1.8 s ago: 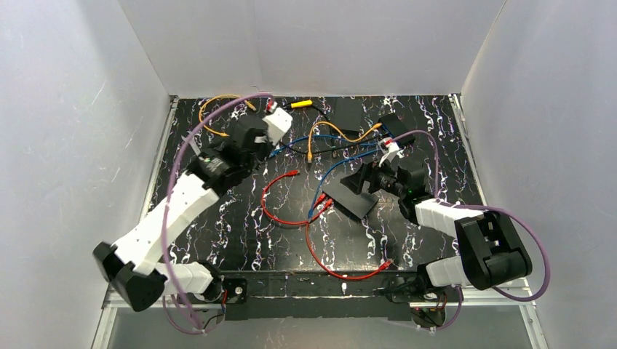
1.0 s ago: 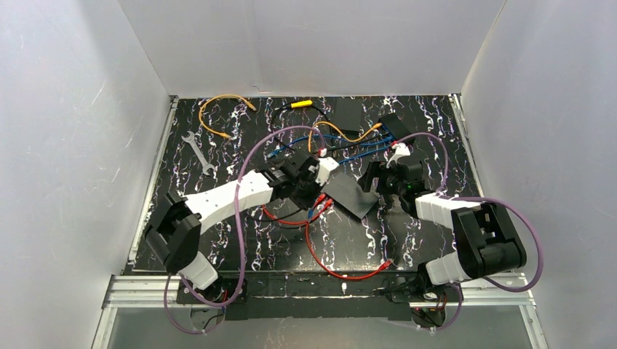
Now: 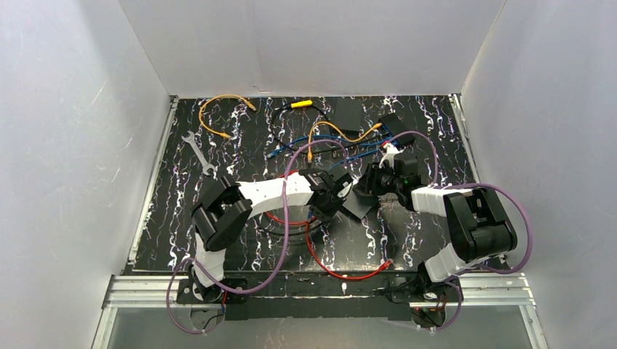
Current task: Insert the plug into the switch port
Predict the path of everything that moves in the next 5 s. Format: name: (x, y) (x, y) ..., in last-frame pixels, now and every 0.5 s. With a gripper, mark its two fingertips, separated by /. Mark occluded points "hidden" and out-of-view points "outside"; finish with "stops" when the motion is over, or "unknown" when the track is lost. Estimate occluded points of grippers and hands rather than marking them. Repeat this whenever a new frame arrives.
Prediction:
black network switch: (351, 196) (352, 197) (352, 199) (352, 199) (354, 199) (354, 199) (353, 199) (355, 200) (349, 197) (340, 194) (331, 192)
black ethernet cable: (287, 213) (287, 213) (287, 213) (287, 213) (288, 214) (288, 214) (288, 215) (289, 217) (286, 214) (278, 209) (270, 200)
red ethernet cable: (341, 248) (340, 248) (340, 248) (340, 248) (342, 248) (342, 248) (342, 248) (344, 250) (338, 245) (330, 238) (313, 234)
red ethernet cable: (291, 201) (291, 201) (291, 201) (291, 201) (293, 201) (293, 201) (293, 202) (292, 205) (289, 201) (283, 198) (275, 189)
left gripper: (336, 211)/(331, 216) (337, 212)/(331, 217) (338, 212)/(333, 217) (338, 212)/(333, 217) (343, 211)/(338, 216) (343, 211)/(338, 216) (340, 211)/(336, 216) (341, 212)/(336, 217) (335, 208)/(329, 214) (326, 206)/(320, 212) (315, 203)/(309, 208)
right gripper: (355, 184)/(366, 196) (355, 186)/(366, 196) (356, 186)/(366, 198) (356, 186)/(366, 198) (359, 184)/(368, 197) (359, 184)/(368, 197) (359, 185)/(368, 197) (360, 186)/(369, 199) (355, 183)/(366, 195) (349, 178)/(359, 192) (342, 176)/(350, 193)

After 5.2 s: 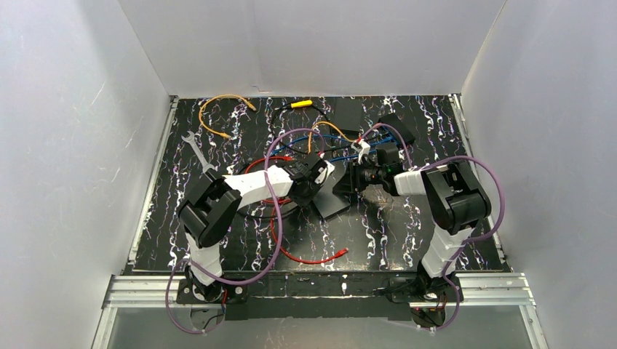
black network switch: (327, 191) (333, 197) (334, 199) (334, 200) (332, 195) (339, 191) stops
red ethernet cable: (302, 232) (308, 239) (312, 242) (316, 246) (316, 238) (322, 237) stops
red ethernet cable: (272, 182) (279, 185) (279, 190) (279, 197) (277, 193) (281, 190) stops
left gripper: (309, 200)/(305, 204) (315, 204)/(310, 209) (317, 207)/(312, 212) (317, 210)/(312, 215) (315, 205)/(310, 210) (319, 204)/(314, 209) (319, 198)/(311, 207) (281, 163)/(267, 171) (249, 138)/(233, 146) (238, 133)/(223, 141) (232, 133)/(217, 142)
right gripper: (338, 177)/(345, 196) (344, 179)/(349, 198) (344, 180)/(350, 198) (340, 178)/(349, 196) (341, 176)/(350, 191) (344, 174)/(354, 189) (347, 179)/(363, 192) (359, 170)/(374, 186) (365, 165)/(377, 182) stops

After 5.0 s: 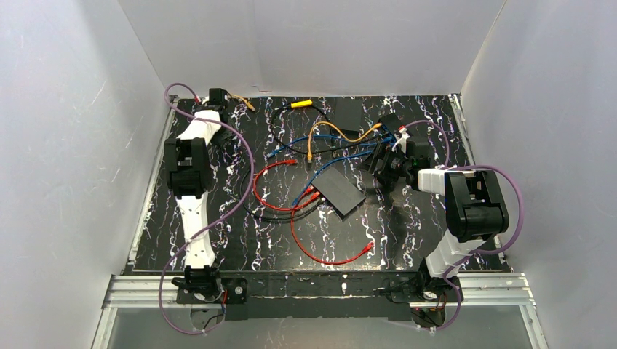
yellow ethernet cable: (224, 113) (223, 113) (222, 114) (231, 130) (242, 141) (252, 144) (259, 158) (264, 163) (268, 169) (273, 172) (276, 172)
left gripper: (232, 133)/(218, 142) (219, 132)/(208, 138) (212, 133)/(207, 136) (218, 150)/(213, 153) (230, 167)/(225, 171) (247, 181)/(242, 185) (258, 196)/(254, 201) (268, 200)/(264, 205) (279, 204)/(275, 209) (287, 207)/(283, 212) (292, 207)/(288, 212)
right gripper: (365, 164)/(378, 181) (365, 164)/(378, 181) (365, 164)/(378, 181) (363, 167)/(377, 184) (355, 171)/(370, 185) (340, 177)/(356, 189) (325, 189)/(342, 204) (313, 205)/(328, 221) (300, 221)/(314, 238) (295, 226)/(306, 241) (297, 223)/(305, 237)

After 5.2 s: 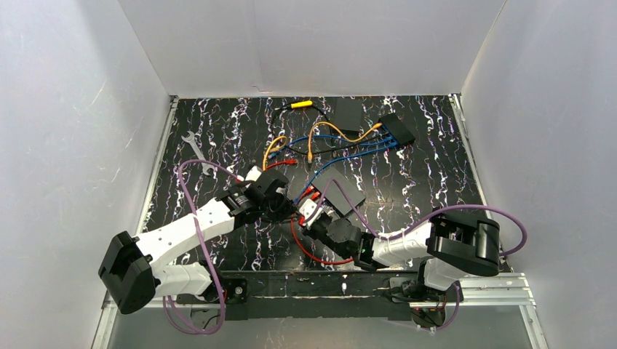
yellow ethernet cable: (278, 172) (280, 171) (281, 176) (282, 180) (282, 190) (282, 193) (273, 196) (266, 200) (260, 203) (254, 207) (263, 211)
left gripper: (294, 207)/(290, 212) (294, 203)/(290, 208) (295, 204)/(292, 209) (297, 206)/(295, 212) (301, 218)/(298, 225) (303, 221)/(300, 228) (306, 212)/(303, 218) (303, 208)/(300, 214) (299, 207)/(295, 212) (294, 206)/(290, 211) (308, 211)/(303, 216)
right gripper: (298, 221)/(306, 234) (300, 216)/(307, 229) (305, 212)/(310, 223) (310, 209)/(312, 218) (306, 219)/(308, 224) (306, 222)/(307, 226) (312, 212)/(308, 225) (323, 199)/(320, 216) (336, 187)/(336, 205) (349, 175)/(352, 194) (350, 176)/(359, 191)

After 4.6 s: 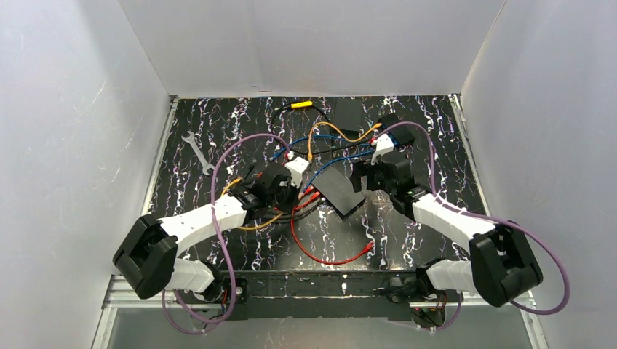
yellow ethernet cable: (253, 208) (266, 212) (274, 214) (277, 215) (277, 215) (277, 215) (277, 215) (277, 215) (278, 215) (281, 216) (283, 217)
left gripper: (293, 205)/(288, 210) (313, 213)/(308, 218) (323, 216)/(319, 221) (328, 215)/(323, 221) stops

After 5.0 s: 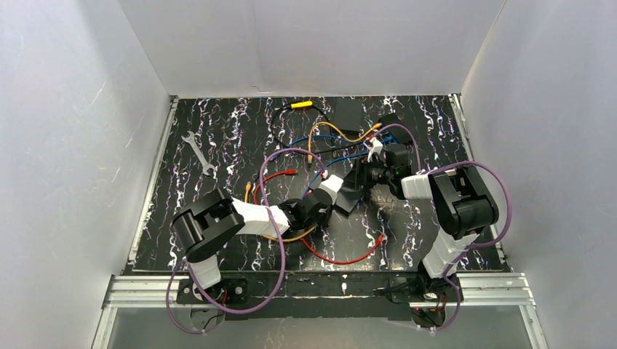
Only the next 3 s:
left gripper: (330, 212)/(325, 218) (330, 212)/(325, 218) (329, 212)/(325, 217) (328, 208)/(323, 216) (331, 200)/(323, 219) (285, 190)/(278, 217) (212, 186)/(211, 216)
right gripper: (348, 176)/(362, 190) (348, 176)/(361, 190) (346, 176)/(359, 190) (349, 176)/(361, 190) (369, 170)/(376, 183) (395, 166)/(396, 180) (417, 166)/(416, 181)

